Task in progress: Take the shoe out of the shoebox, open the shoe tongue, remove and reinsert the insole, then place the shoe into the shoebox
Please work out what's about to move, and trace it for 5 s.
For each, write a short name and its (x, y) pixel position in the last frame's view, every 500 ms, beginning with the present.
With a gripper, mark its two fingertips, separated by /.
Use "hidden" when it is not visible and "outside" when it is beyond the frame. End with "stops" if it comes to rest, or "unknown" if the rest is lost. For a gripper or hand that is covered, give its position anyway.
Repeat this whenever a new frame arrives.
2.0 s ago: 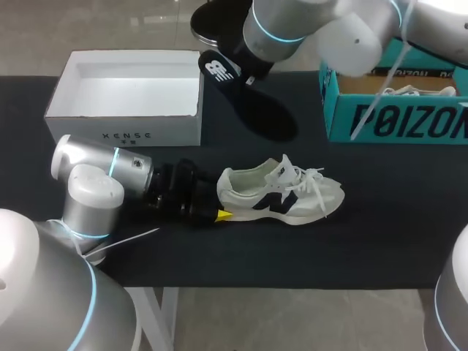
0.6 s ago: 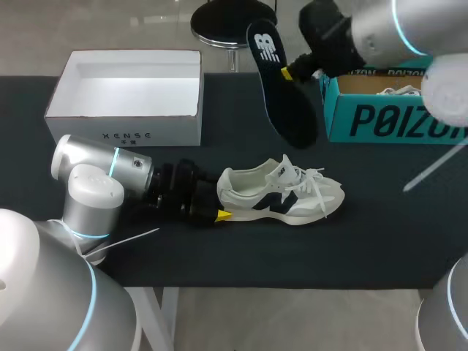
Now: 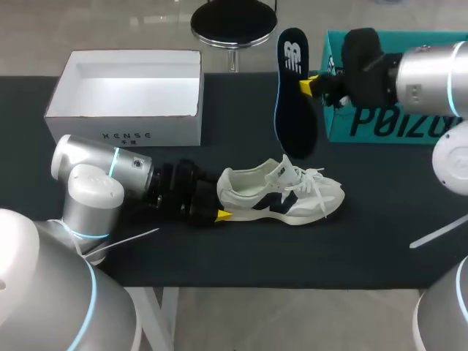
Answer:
black and blue insole: (295, 97) (304, 110) (296, 110) (300, 104) (303, 99) (301, 95) stops
robot's left gripper: (233, 190)/(231, 215) (233, 190)/(231, 215) (233, 190)/(231, 215) (233, 190)/(231, 215) (233, 190)/(231, 215) (233, 190)/(231, 215) (232, 189)/(230, 217) (220, 182)/(216, 213) (211, 162)/(200, 192) (231, 141)/(218, 171) (228, 135)/(217, 165)
robot's right gripper: (302, 86)/(302, 85) (316, 100)/(316, 99) (308, 98)/(308, 98) (320, 91)/(321, 91) (319, 82)/(319, 82) (310, 79)/(311, 79) stops

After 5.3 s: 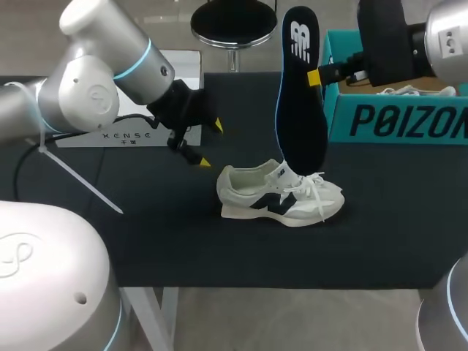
white sneaker: (279, 194) (279, 194) (279, 194) (278, 192) (275, 190) (265, 183) (247, 167) (251, 181) (261, 199) (269, 207) (271, 208)
robot's left gripper: (218, 135)/(207, 165) (246, 138)/(236, 168) (263, 151)/(254, 178) (270, 165)/(264, 188) (266, 175)/(265, 179) (257, 164)/(257, 165) (244, 145)/(243, 146) (256, 160)/(255, 160) (272, 182)/(271, 182) (281, 194)/(279, 194) (300, 189)/(281, 193)

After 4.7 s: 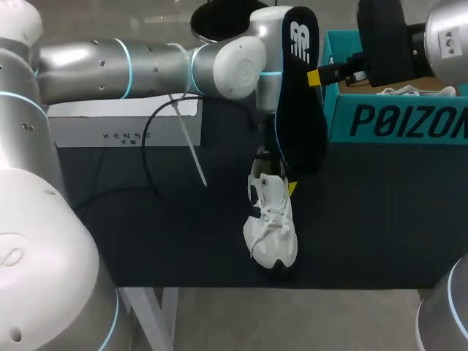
black and blue insole: (301, 95) (301, 95) (301, 95) (301, 95) (301, 95) (301, 95) (301, 95) (301, 95) (301, 95) (307, 97) (311, 104)
robot's left gripper: (287, 195)/(283, 195) (305, 176)/(276, 184) (284, 120)/(254, 140) (230, 110)/(206, 138) (203, 124)/(193, 160) (194, 122)/(202, 159) (198, 115)/(207, 149) (211, 127)/(219, 153) (224, 114)/(232, 141) stops
robot's right gripper: (309, 79)/(310, 79) (309, 79)/(310, 79) (309, 79)/(310, 79) (309, 79)/(310, 79) (309, 79)/(310, 79) (309, 79)/(310, 79) (309, 79)/(310, 79) (309, 79)/(310, 79) (309, 79)/(310, 79) (310, 81)/(311, 81) (327, 86)/(328, 86)

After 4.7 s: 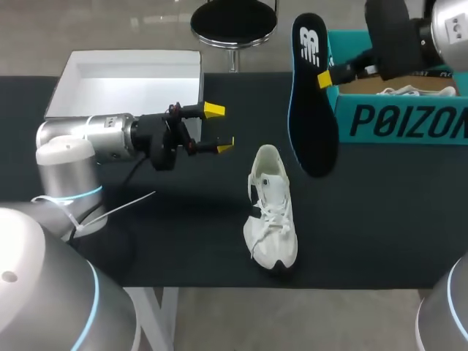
black and blue insole: (312, 99) (310, 108) (301, 115) (282, 117) (266, 119) (249, 120) (250, 120) (251, 122) (253, 124) (254, 126) (255, 128)
robot's left gripper: (225, 113)/(233, 141) (225, 113)/(233, 140) (225, 113)/(233, 140) (225, 113)/(233, 141) (225, 113)/(233, 140) (228, 114)/(234, 139) (239, 114)/(241, 138) (245, 109)/(246, 133) (249, 114)/(249, 129) (251, 120)/(251, 122) (251, 121)/(251, 123)
robot's right gripper: (320, 82)/(320, 82) (327, 94)/(328, 94) (306, 96)/(307, 96) (284, 99)/(285, 99) (261, 99)/(262, 99) (248, 99)/(249, 99) (253, 101)/(254, 101) (254, 101)/(255, 101) (256, 106)/(257, 106) stops

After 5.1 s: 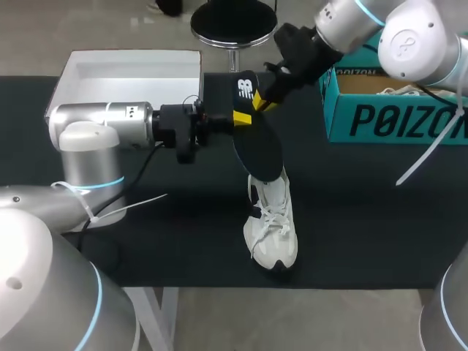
black and blue insole: (255, 128) (255, 131) (249, 130) (246, 127) (245, 127) (244, 126) (243, 118) (241, 107) (239, 94) (241, 88) (248, 95)
robot's left gripper: (251, 122)/(251, 123) (252, 123)/(252, 124) (247, 124)/(247, 126) (246, 122)/(247, 125) (245, 122)/(245, 125) (245, 122)/(245, 125) (248, 127)/(249, 129) (247, 118)/(247, 120) (240, 104)/(240, 105) (241, 93)/(241, 93) (247, 101)/(247, 101)
robot's right gripper: (255, 106)/(259, 107) (262, 108)/(288, 115) (270, 109)/(301, 114) (271, 112)/(301, 118) (270, 114)/(300, 120) (275, 114)/(305, 120) (276, 119)/(305, 125) (275, 121)/(303, 127) (278, 108)/(307, 110) (297, 111)/(326, 109) (315, 104)/(346, 97)

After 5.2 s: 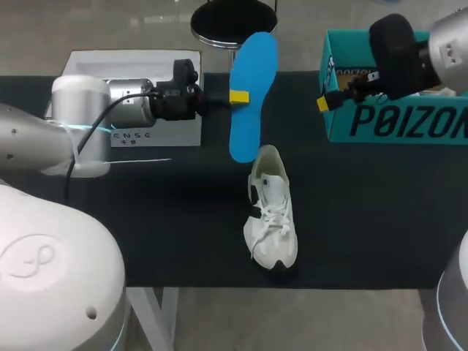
black and blue insole: (252, 94) (257, 93) (258, 92) (256, 93) (253, 94) (249, 95) (248, 99) (242, 110) (239, 122) (239, 130) (238, 123)
robot's left gripper: (249, 99)/(248, 98) (253, 96)/(253, 95) (256, 95)/(256, 95) (255, 95)/(255, 94) (249, 103)/(249, 104) (246, 106)/(245, 107) (250, 106)/(249, 107) (238, 109)/(237, 111) (238, 110)/(237, 112) (239, 121)/(239, 122) (235, 117)/(235, 118)
robot's right gripper: (320, 106)/(351, 96) (333, 110)/(361, 93) stops

